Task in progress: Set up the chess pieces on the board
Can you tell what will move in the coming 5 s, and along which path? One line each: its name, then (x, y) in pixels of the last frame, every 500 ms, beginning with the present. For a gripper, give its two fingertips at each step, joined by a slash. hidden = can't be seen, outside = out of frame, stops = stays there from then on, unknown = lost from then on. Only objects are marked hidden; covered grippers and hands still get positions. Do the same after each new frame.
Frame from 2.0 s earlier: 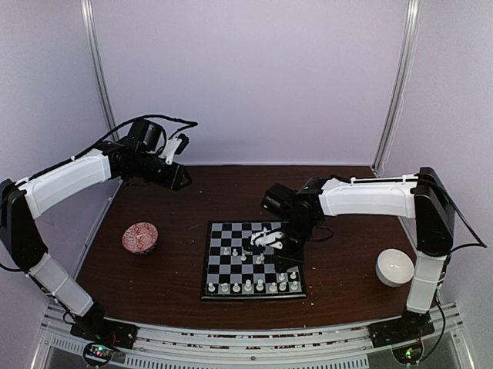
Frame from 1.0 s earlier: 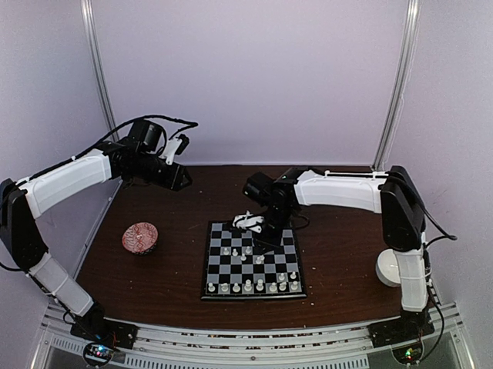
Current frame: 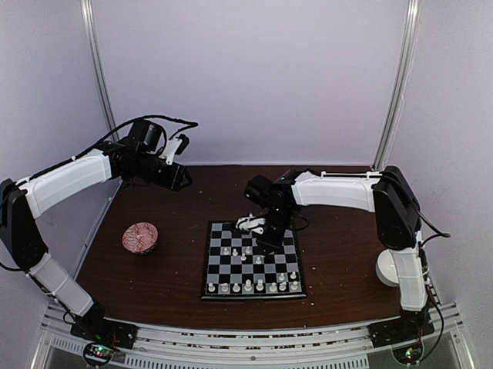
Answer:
white pawn: (263, 253) (277, 251) (272, 268) (271, 274) stops
robot's right gripper: (265, 253)/(265, 251) (278, 249)/(279, 247) (272, 270)/(273, 268) (272, 276)/(272, 274) (272, 278)/(272, 275) (271, 275)/(271, 268) (258, 254)/(259, 247) (260, 261)/(261, 254) (259, 260)/(260, 257) (263, 253)/(264, 251) (267, 268)/(267, 265)

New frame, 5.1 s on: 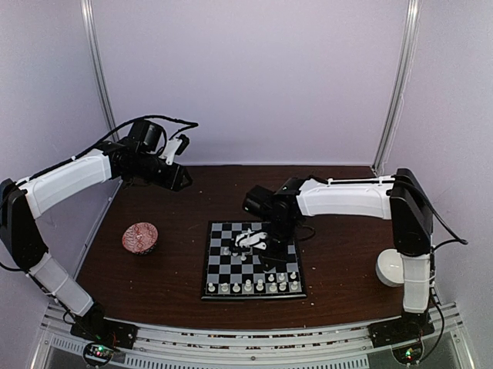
white pawn: (264, 268) (260, 271) (260, 277) stops
white pawn: (248, 251) hidden hidden hidden (248, 251) (248, 251) (248, 251) (248, 250) (250, 244) (248, 255) (246, 266)
robot's right gripper: (266, 269)/(266, 267) (261, 273)/(261, 271) (260, 279)/(260, 276) (260, 279)/(260, 274) (255, 254)/(256, 249) (250, 249)/(252, 243) (248, 250)/(250, 244) (249, 250)/(250, 248) (251, 242)/(252, 240) (251, 256)/(252, 253) (246, 267)/(247, 264)

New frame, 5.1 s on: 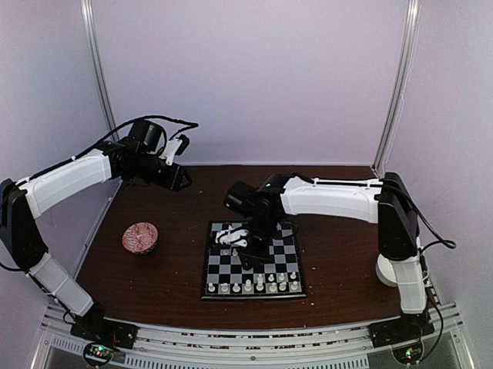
white pawn: (246, 268) (246, 272) (247, 275) stops
white pawn: hidden hidden hidden hidden hidden (243, 257) (243, 257) (243, 256) (242, 259) (235, 273) (236, 274)
robot's right gripper: (246, 268)/(247, 265) (248, 274)/(248, 271) (248, 278)/(249, 274) (249, 279)/(250, 274) (248, 256)/(249, 251) (247, 259)/(249, 253) (242, 253)/(244, 249) (244, 254)/(244, 252) (240, 255)/(241, 253) (235, 273)/(236, 270) (236, 273)/(236, 270)

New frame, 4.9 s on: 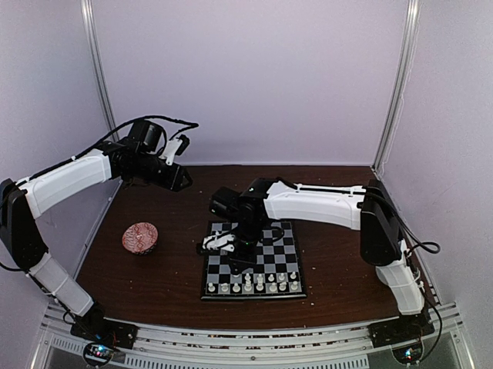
white pawn: hidden hidden hidden (226, 251) (226, 251) (226, 251) (226, 251) (226, 251) (225, 252) (220, 260) (215, 268)
robot's left gripper: (182, 180)/(191, 183) (182, 180)/(191, 183) (183, 181)/(193, 184) (222, 219)/(228, 226) (222, 243)/(228, 250) (225, 241)/(230, 248) (224, 247)/(227, 251) (225, 248)/(226, 249) (226, 248)/(226, 249) (217, 248)/(217, 249) (215, 266)/(215, 267)
robot's right gripper: (236, 273)/(236, 270) (236, 275)/(236, 272) (244, 272)/(245, 265) (303, 224)/(307, 218) (304, 222)/(308, 216) (318, 202)/(330, 193) (319, 202)/(330, 193) (319, 202)/(330, 194) stops

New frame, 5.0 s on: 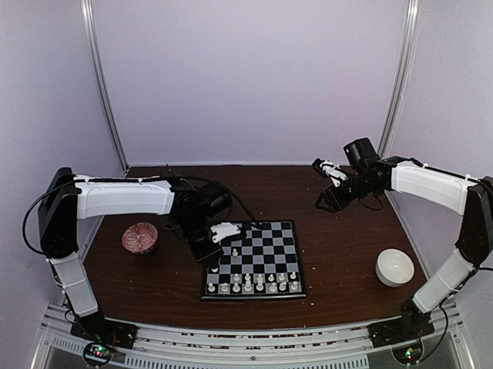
white pawn: (215, 268) (214, 274) (213, 277) stops
white pawn: (235, 252) (235, 252) (235, 252) (235, 252) (235, 252) (235, 252) (235, 252) (235, 252) (235, 252) (229, 256) (225, 265)
robot's left gripper: (215, 266)/(215, 267) (215, 272)/(215, 272) (213, 276)/(213, 276) (212, 274)/(214, 278) (219, 247)/(224, 255) (229, 242)/(236, 250) (232, 246)/(238, 253) (236, 249)/(239, 252) (236, 251)/(238, 253) (234, 252)/(235, 253) (227, 264)/(227, 265)

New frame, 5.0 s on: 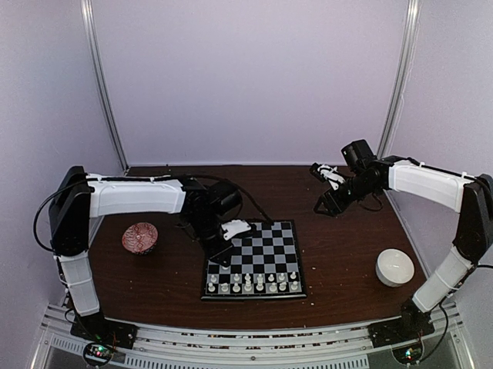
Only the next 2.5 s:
white pawn: (225, 265) (224, 270) (223, 276) stops
robot's left gripper: (227, 264)/(228, 265) (227, 272)/(228, 273) (226, 275)/(226, 276) (225, 275)/(226, 277) (224, 274)/(227, 279) (227, 255)/(231, 261)
robot's right gripper: (316, 210)/(326, 202) (316, 210)/(326, 202) (315, 211)/(325, 203) (315, 211)/(325, 203) (315, 211)/(325, 203) (318, 202)/(330, 192)

